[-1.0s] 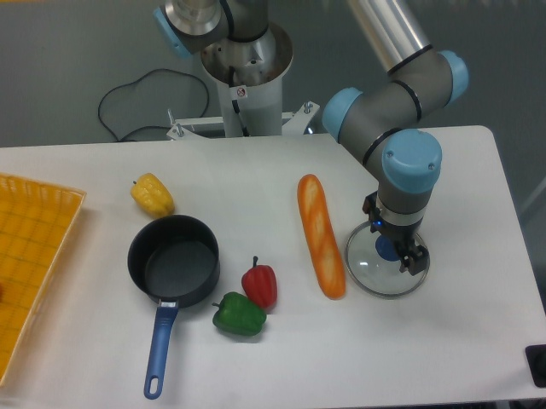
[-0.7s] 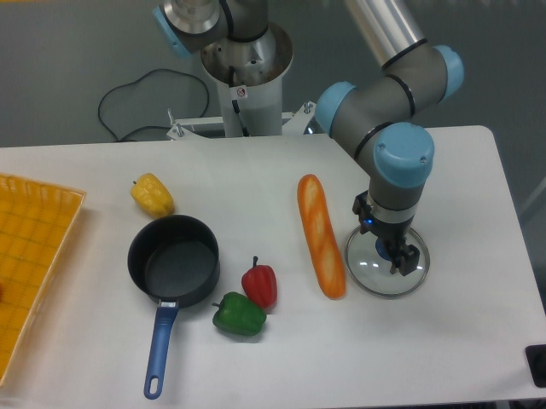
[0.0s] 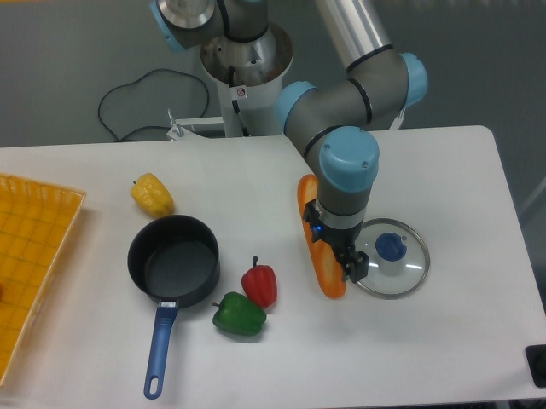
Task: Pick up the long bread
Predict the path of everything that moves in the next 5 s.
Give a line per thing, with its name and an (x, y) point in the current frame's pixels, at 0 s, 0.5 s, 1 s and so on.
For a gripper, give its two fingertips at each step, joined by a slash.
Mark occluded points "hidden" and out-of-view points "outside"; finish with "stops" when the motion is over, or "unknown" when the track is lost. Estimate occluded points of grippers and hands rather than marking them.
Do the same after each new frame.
gripper: (346, 276)/(318, 239) (317, 280)/(282, 249) (316, 259)/(275, 238) (326, 256)/(283, 242) (336, 272)/(293, 258) (356, 279)/(312, 267) (357, 283)/(314, 271) (359, 281)/(316, 269) (357, 281)/(315, 270) (358, 283)/(315, 271) (353, 284)/(311, 272)

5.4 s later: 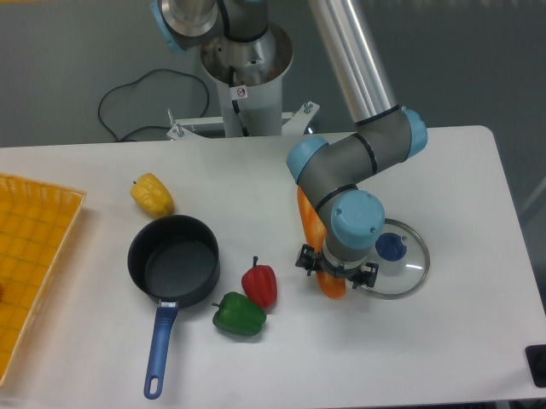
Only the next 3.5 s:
long orange baguette: (321, 237) (321, 237) (321, 238) (323, 239) (325, 239) (336, 235) (337, 229) (326, 226)
gripper: (353, 284)/(311, 272) (352, 284)/(312, 272) (346, 283)/(318, 275) (338, 282)/(326, 278) (347, 286)/(336, 283) (349, 270)/(338, 264) (343, 260)/(333, 253) (324, 259)/(313, 252)

